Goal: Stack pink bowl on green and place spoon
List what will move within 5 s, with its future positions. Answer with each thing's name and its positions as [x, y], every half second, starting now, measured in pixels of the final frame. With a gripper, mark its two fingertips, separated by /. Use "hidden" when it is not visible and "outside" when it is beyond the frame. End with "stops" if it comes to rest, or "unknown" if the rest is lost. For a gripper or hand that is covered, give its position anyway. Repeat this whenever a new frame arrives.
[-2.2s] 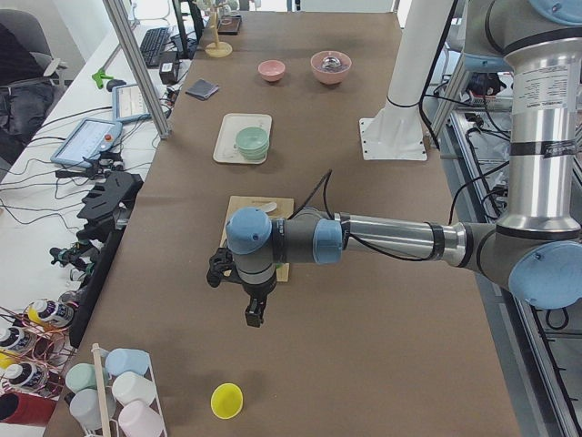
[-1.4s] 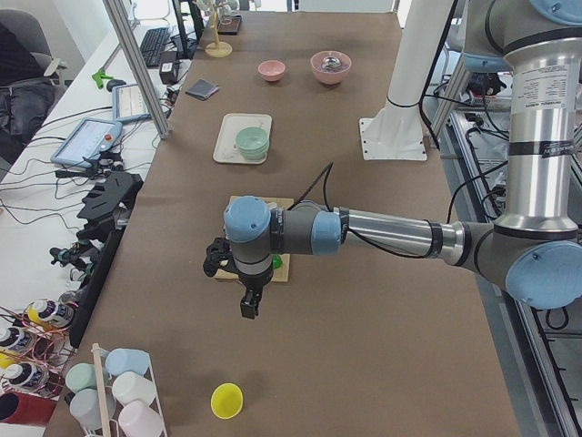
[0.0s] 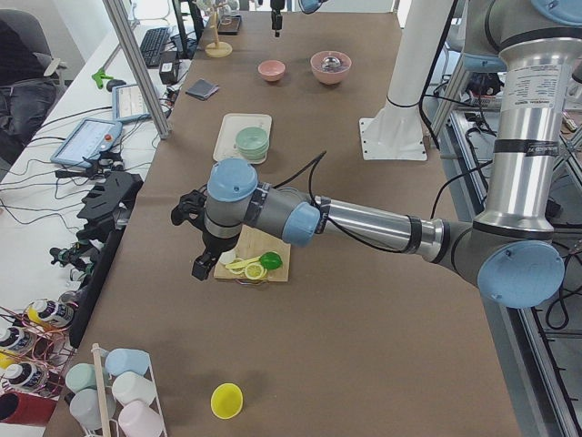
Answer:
small pink bowl: [271, 70] [271, 70] [271, 70] [268, 71] [264, 72] [260, 74] [257, 88] [253, 106] [250, 124] [250, 130] [251, 134]
robot's left gripper: [205, 276]/[226, 250] [206, 277]/[227, 251] [206, 277]/[227, 251] [207, 279]/[228, 252] [208, 280]/[229, 253] [209, 280]/[230, 254] [209, 281]/[230, 255] [210, 281]/[231, 255] [211, 282]/[231, 256] [216, 287]/[236, 261] [216, 288]/[237, 261]
robot's right gripper: [279, 41]/[276, 34] [276, 61]/[275, 54] [272, 65]/[273, 61] [273, 66]/[273, 64] [273, 65]/[273, 65] [260, 67]/[260, 67] [248, 73]/[248, 73] [252, 95]/[253, 94] [255, 119]/[255, 118] [260, 127]/[260, 127] [258, 126]/[258, 125]

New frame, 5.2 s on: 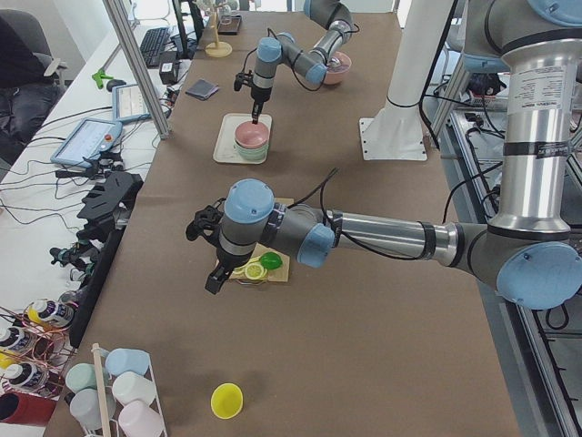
robot's left gripper: [216, 288]/[237, 261] [216, 288]/[237, 261] [216, 288]/[237, 261] [218, 285]/[236, 257] [228, 262]/[236, 235] [233, 232]/[233, 208] [240, 215]/[238, 195] [245, 213]/[243, 201] [248, 213]/[247, 205] stops
robot's right gripper: [256, 125]/[257, 124] [255, 127]/[255, 126] [255, 128]/[255, 127] [249, 126]/[252, 118] [244, 100]/[246, 90] [242, 63]/[242, 54] [260, 40]/[259, 31] [275, 32]/[272, 23] stops

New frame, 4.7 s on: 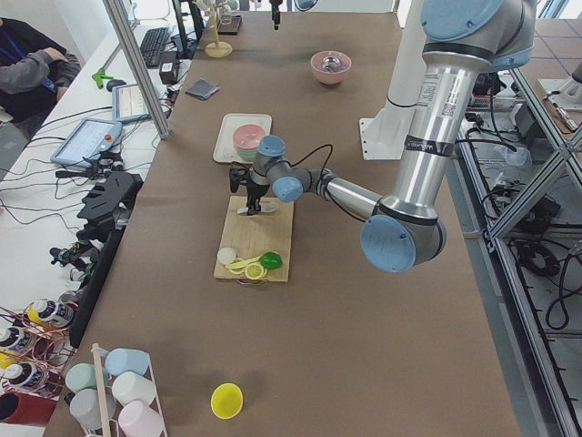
white spoon: [259, 208] [259, 202] [258, 195] [256, 180] [247, 141] [247, 138] [245, 138] [242, 142] stops
robot's left gripper: [250, 215]/[249, 208] [250, 213]/[250, 209] [250, 203]/[250, 200] [244, 172]/[243, 169] [238, 145]/[236, 141] [239, 142]/[238, 139] [241, 144]/[238, 137] [246, 149]/[244, 133] [237, 190]/[243, 172] [243, 261]/[256, 240] [276, 320]/[289, 290]
robot's right gripper: [278, 32]/[276, 23] [279, 32]/[277, 23] [279, 32]/[277, 23] [284, 33]/[282, 24] [285, 33]/[283, 24] [285, 33]/[284, 24] [285, 33]/[284, 24] stops

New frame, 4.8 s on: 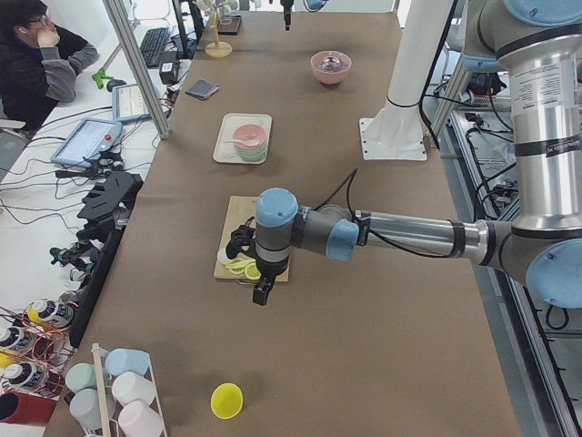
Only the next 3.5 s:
robot's left gripper: [262, 299]/[275, 273] [290, 337]/[301, 305] [299, 333]/[303, 299] [294, 335]/[293, 301] [278, 329]/[280, 295] [279, 317]/[282, 283] [284, 314]/[287, 281] [286, 314]/[288, 281]
robot's right gripper: [290, 33]/[288, 24] [289, 26]/[289, 18] [294, 16]/[293, 9] [296, 12]/[296, 4] stops

